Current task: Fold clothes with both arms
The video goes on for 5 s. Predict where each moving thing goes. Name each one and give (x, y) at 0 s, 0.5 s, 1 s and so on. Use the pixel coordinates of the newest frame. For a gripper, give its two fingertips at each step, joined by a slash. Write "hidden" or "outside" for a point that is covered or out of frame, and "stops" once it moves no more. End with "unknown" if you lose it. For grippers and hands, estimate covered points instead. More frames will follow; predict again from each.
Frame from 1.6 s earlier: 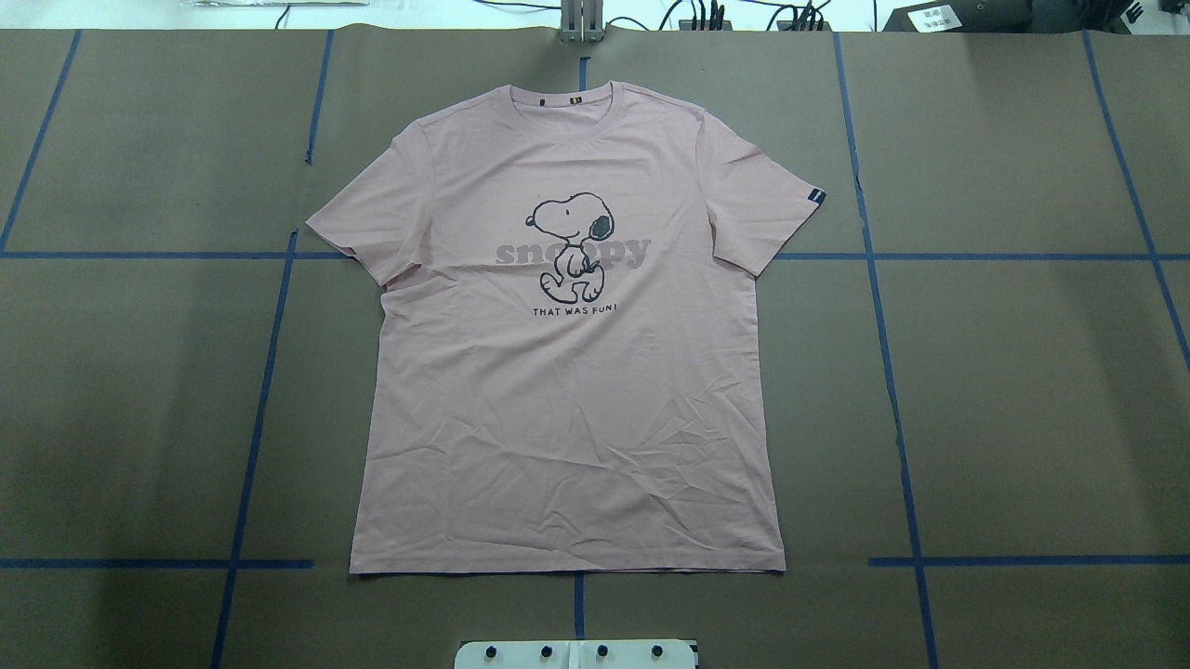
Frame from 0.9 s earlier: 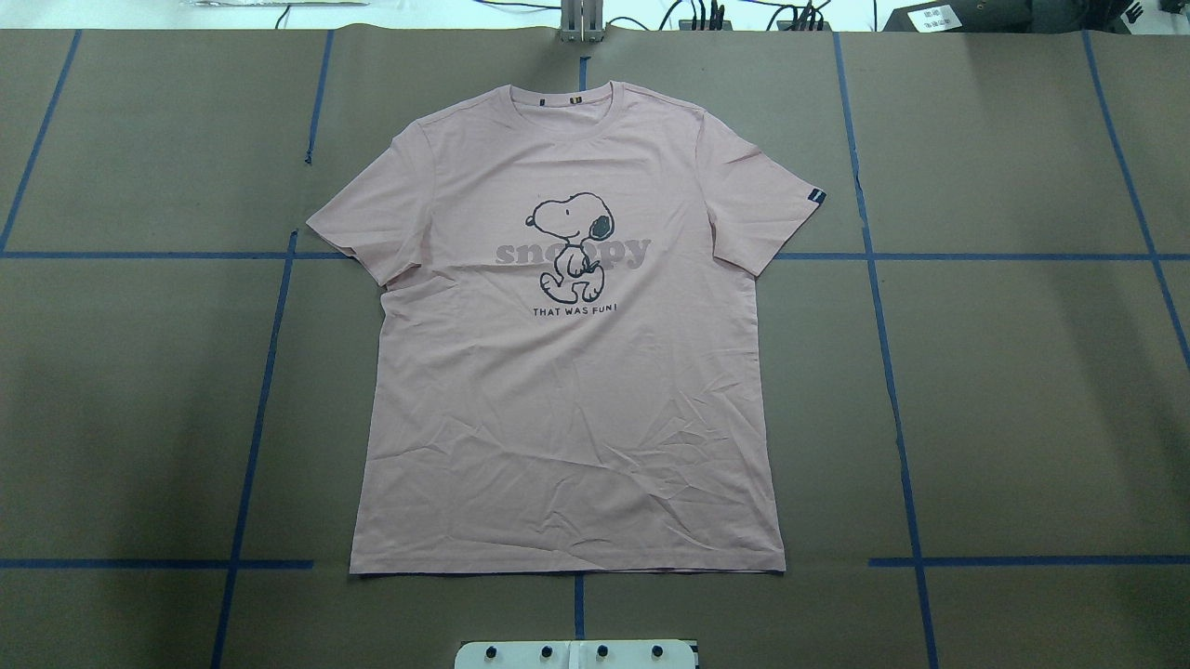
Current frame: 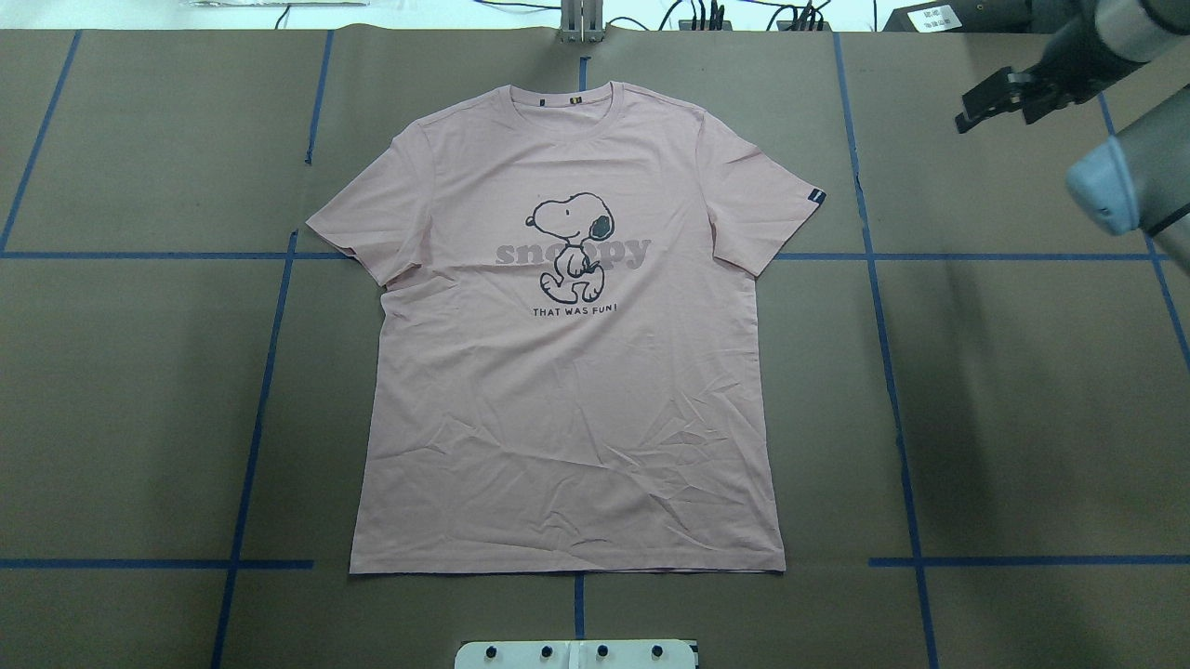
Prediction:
robot's left gripper: outside (55, 103)/(108, 126) (83, 104)/(138, 121) (85, 104)/(140, 121) (84, 105)/(139, 121) (84, 105)/(138, 122) (85, 102)/(140, 118) (92, 98)/(145, 113) stops
robot's right gripper: (934, 130)/(996, 124) (795, 171)/(856, 169) (788, 185)/(847, 182) (784, 197)/(839, 193) (788, 202)/(829, 198) (786, 195)/(820, 192) (785, 190)/(815, 188) (792, 185)/(796, 185) (751, 155)/(751, 155) (648, 139)/(649, 139) (620, 145)/(627, 145)

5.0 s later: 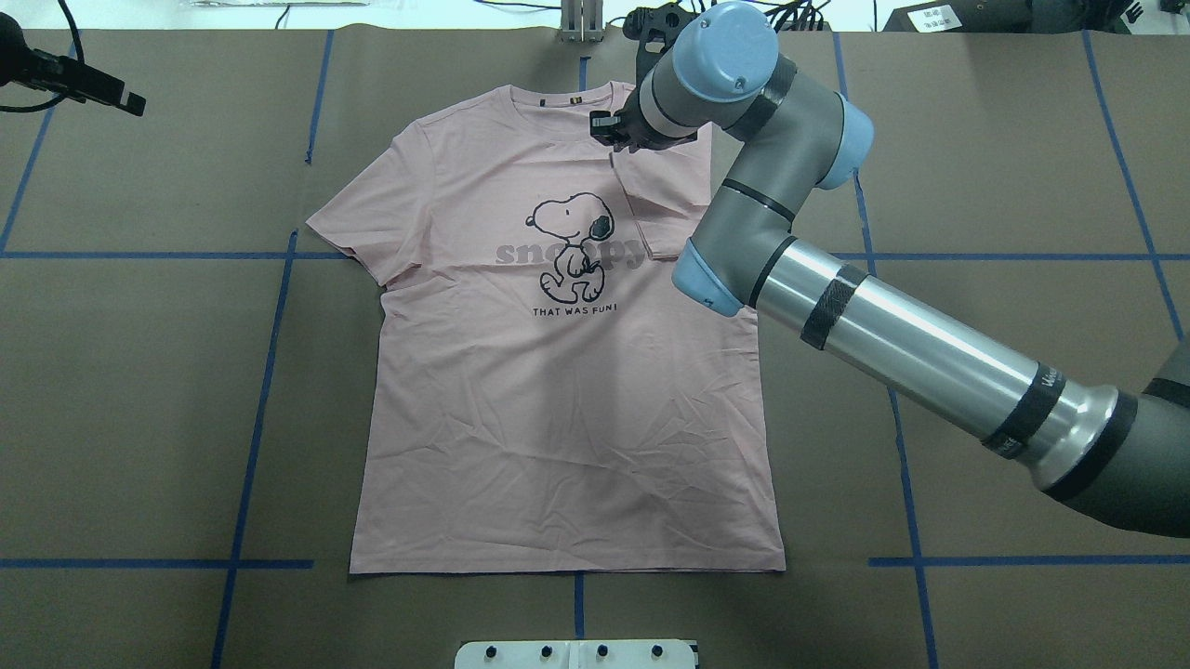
robot's left gripper: (89, 96)/(141, 108) (116, 92)/(171, 98) (233, 153)/(295, 151) (287, 214)/(347, 207) (287, 225)/(345, 219) (301, 226)/(340, 223) (319, 226)/(329, 225) (351, 207)/(352, 207) (431, 204)/(432, 204) (481, 188)/(482, 188) (497, 180)/(498, 180)
robot's right gripper: (619, 145)/(627, 146) (595, 163)/(649, 168) (658, 176)/(726, 185) (739, 171)/(809, 176) (746, 173)/(816, 177) (748, 173)/(818, 177) (747, 175)/(817, 179) stops

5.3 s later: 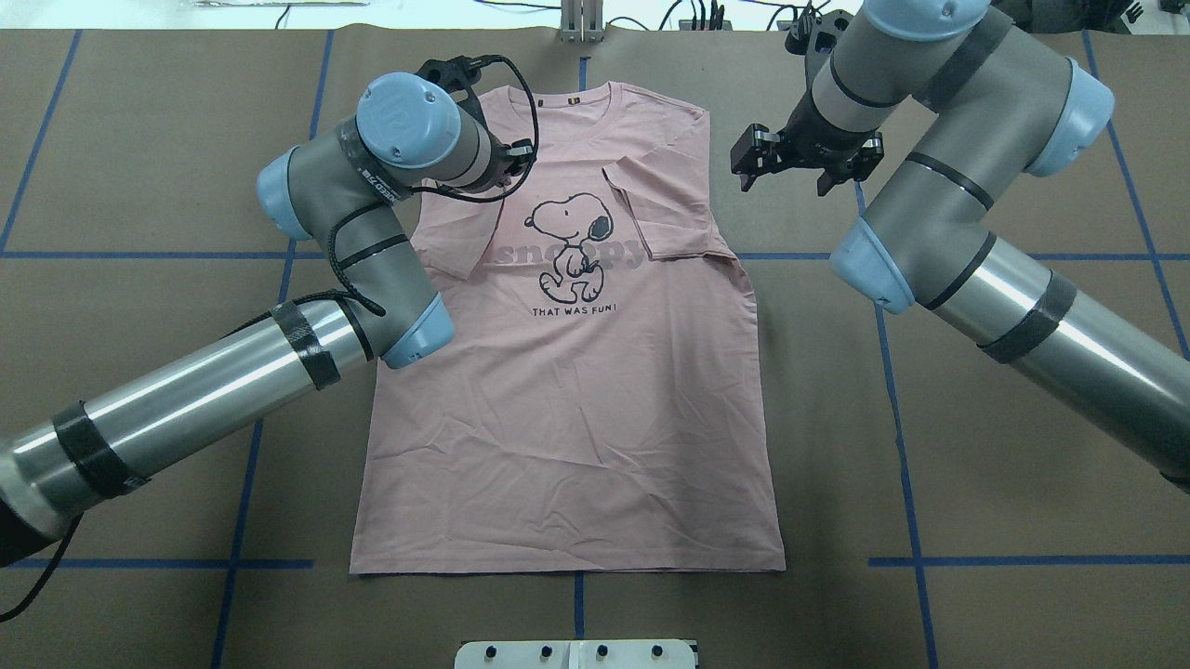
robot's left gripper: (503, 179)/(505, 178) (490, 195)/(539, 178) (485, 209)/(545, 190) (425, 249)/(492, 235) (380, 271)/(450, 259) (378, 273)/(448, 261) (381, 274)/(451, 262) (382, 273)/(453, 261) (385, 273)/(455, 261) (382, 276)/(452, 264) (334, 373)/(404, 353)
robot's right gripper: (746, 186)/(815, 190) (744, 190)/(814, 194) (746, 238)/(816, 244) (756, 353)/(829, 364) (731, 488)/(805, 503) (744, 527)/(816, 540) (743, 538)/(816, 550) (741, 547)/(810, 559) (762, 556)/(783, 560) (763, 553)/(764, 553) (754, 538)/(756, 539)

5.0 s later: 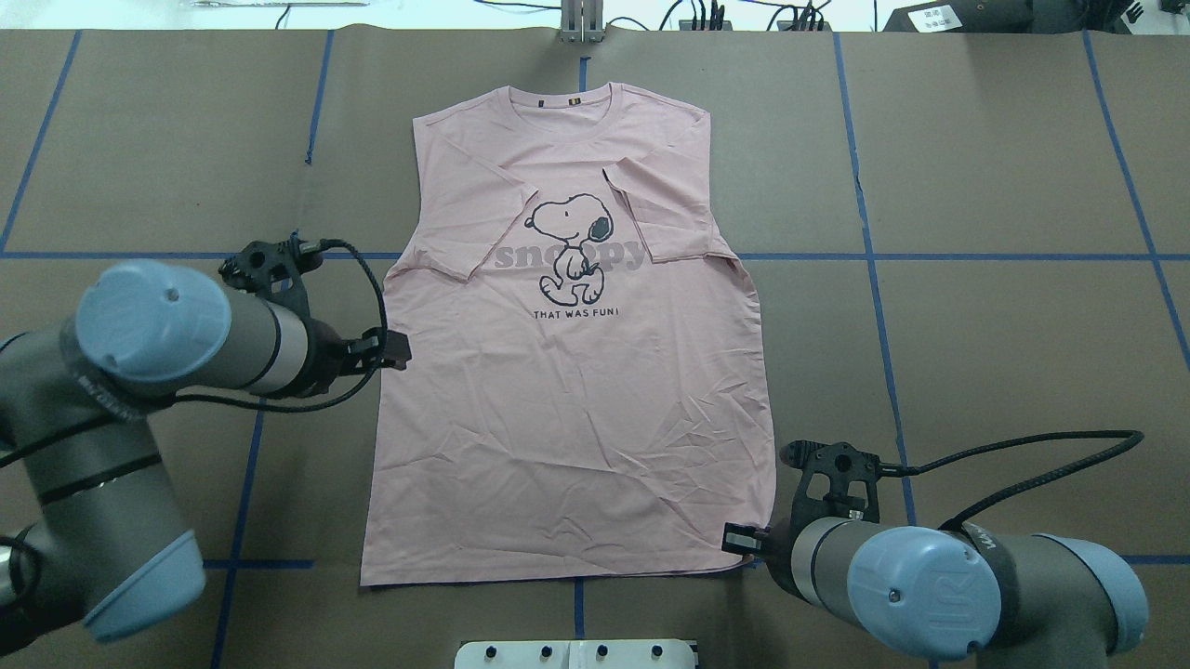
pink Snoopy T-shirt: (569, 344) (569, 344) (569, 344) (569, 344) (569, 345) (567, 348) (566, 351) (567, 372) (582, 439) (584, 436) (580, 353)
robot's left gripper: (332, 377)/(403, 357) (329, 521)/(399, 491) (341, 574)/(410, 543) (342, 573)/(405, 545) (341, 572)/(401, 546) (367, 564)/(379, 559) (374, 562)/(375, 562) (364, 575)/(366, 575) (339, 639)/(340, 638) (368, 577)/(370, 577) (367, 392)/(369, 392)
robot's right gripper: (754, 538)/(756, 538) (754, 525)/(756, 525) (754, 523)/(756, 523) (754, 523)/(756, 523) (754, 522)/(756, 522) (754, 520)/(756, 520) (751, 522)/(752, 522) (770, 567)/(771, 567) outside (762, 530)/(764, 530) (749, 306)/(751, 306)

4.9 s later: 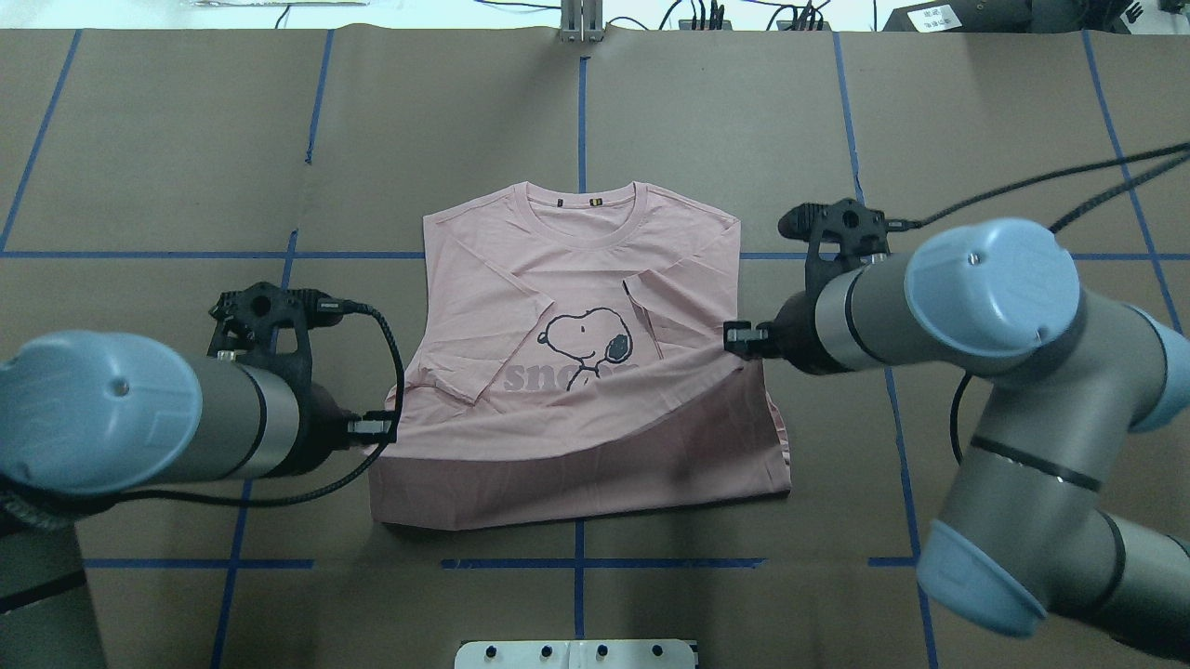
pink Snoopy T-shirt: (580, 361) (578, 330) (569, 308) (567, 303) (567, 301) (567, 303) (567, 303) (567, 303) (567, 303) (567, 303) (588, 326)
robot's left gripper: (367, 433)/(368, 433) (367, 278)/(369, 278) (358, 212)/(360, 212) (363, 205)/(364, 205) (377, 201)/(378, 201) (374, 199)/(396, 195) (357, 196)/(422, 185) (368, 201)/(434, 184) stops
robot's right gripper: (745, 351)/(747, 351) (752, 225)/(753, 225) (746, 201)/(747, 201) (738, 184)/(740, 184) (734, 177)/(735, 178) (719, 179)/(739, 181) (704, 221)/(763, 230) (724, 326)/(789, 340) (724, 383)/(790, 395) (730, 398)/(781, 405) (751, 402)/(756, 403)

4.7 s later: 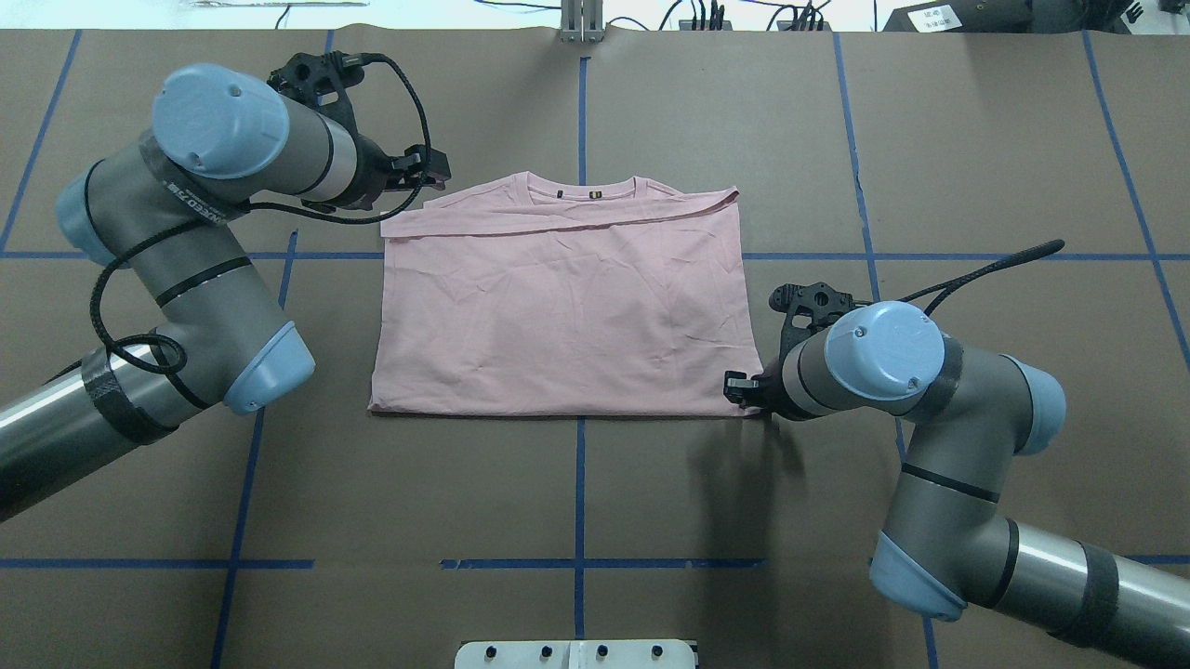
pink Snoopy T-shirt: (567, 303) (608, 348) (648, 393) (685, 450) (692, 466) (692, 466) (692, 466) (692, 466) (692, 466) (691, 463) (666, 440)
robot's left gripper: (372, 200)/(439, 182) (374, 199)/(441, 181) (380, 199)/(447, 182) (387, 214)/(454, 197) (401, 247)/(468, 232) (434, 395)/(500, 365) (443, 463)/(507, 429) (442, 481)/(503, 450) (448, 477)/(488, 456) (468, 460)/(469, 459) (457, 396)/(458, 396)
robot's right gripper: (741, 400)/(769, 404) (757, 405)/(758, 405) (815, 498)/(817, 498) outside (777, 619)/(834, 627) (737, 471)/(813, 492) (742, 440)/(817, 462) stops

